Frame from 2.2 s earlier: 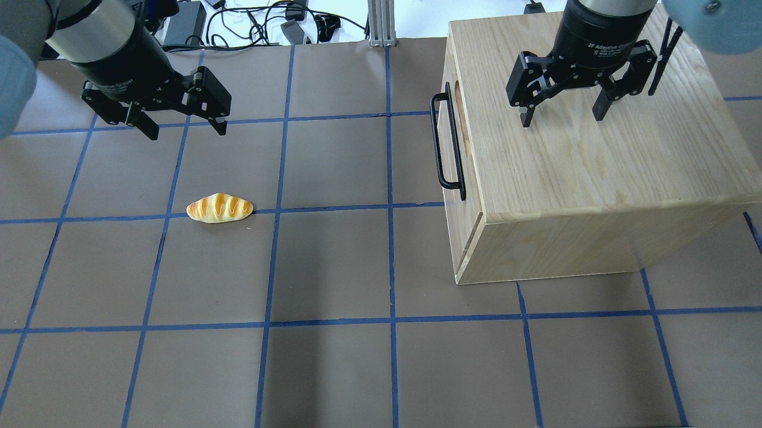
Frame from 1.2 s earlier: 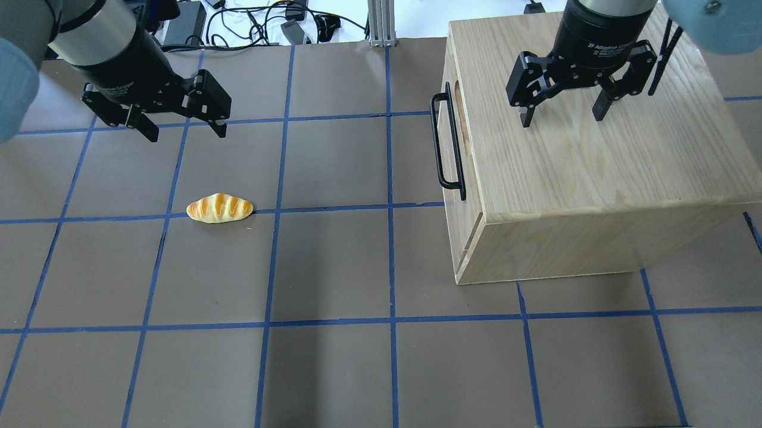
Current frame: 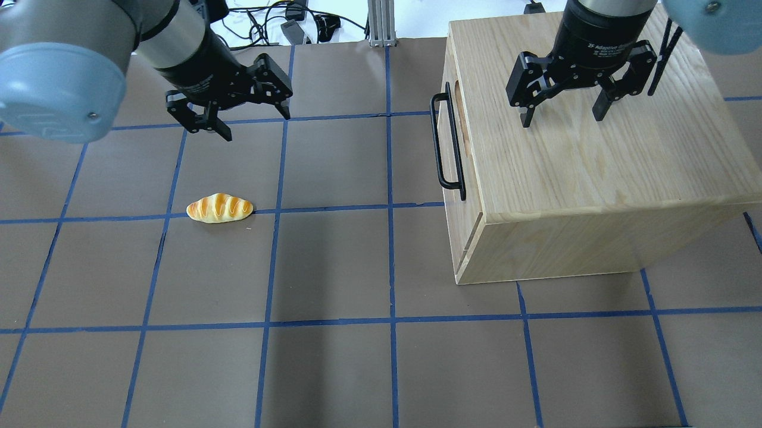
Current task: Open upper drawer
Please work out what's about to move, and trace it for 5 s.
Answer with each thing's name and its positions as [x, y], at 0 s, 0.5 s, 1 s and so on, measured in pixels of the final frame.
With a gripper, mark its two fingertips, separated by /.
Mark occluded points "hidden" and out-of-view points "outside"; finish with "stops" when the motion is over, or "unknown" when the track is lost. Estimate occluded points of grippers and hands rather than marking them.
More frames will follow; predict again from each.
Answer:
robot's left gripper: [246, 136]/[299, 115] [311, 137]/[360, 114] [359, 145]/[406, 119] [385, 159]/[433, 133] [388, 162]/[436, 137] [393, 166]/[441, 141] [394, 169]/[443, 145] [394, 169]/[443, 147] [395, 169]/[443, 147] [396, 165]/[444, 144] [397, 160]/[445, 140]

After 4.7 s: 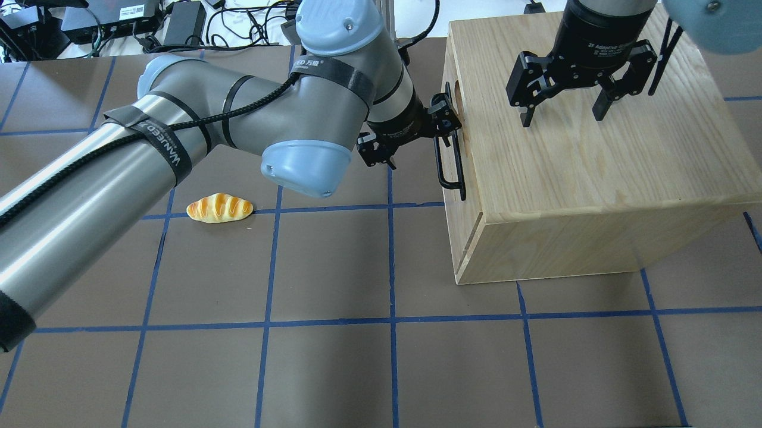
upper wooden drawer with black handle: [526, 143] [526, 143] [526, 143] [526, 143] [520, 143] [510, 143] [499, 144] [489, 145] [478, 145] [468, 146] [456, 147]
robot's left gripper: [397, 162]/[445, 141] [397, 162]/[445, 142] [396, 165]/[444, 145] [395, 165]/[443, 146] [388, 161]/[436, 145] [377, 157]/[426, 141] [367, 151]/[416, 136] [354, 142]/[402, 127] [343, 135]/[391, 120] [329, 129]/[376, 114] [324, 133]/[371, 119]

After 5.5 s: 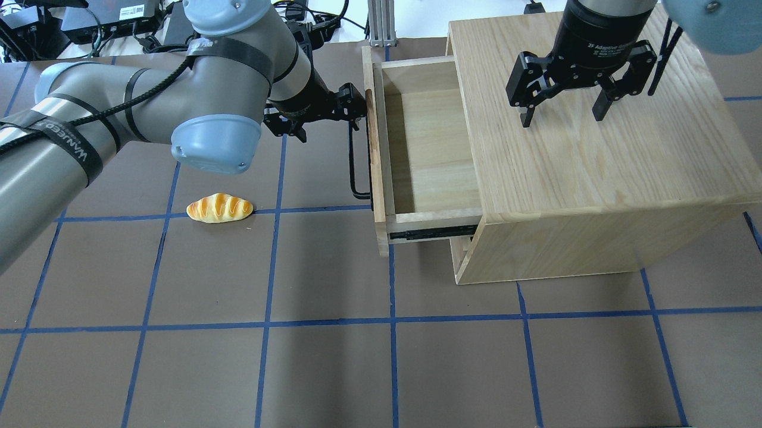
upper wooden drawer with black handle: [443, 147] [439, 147] [431, 148] [419, 149] stops
robot's left gripper: [308, 137]/[355, 126] [300, 135]/[348, 124] [295, 132]/[343, 122] [279, 138]/[328, 128] [249, 139]/[300, 131] [192, 139]/[247, 137] [144, 131]/[203, 130] [137, 138]/[198, 136] [161, 143]/[221, 140] [171, 145]/[232, 142] [171, 146]/[233, 143]

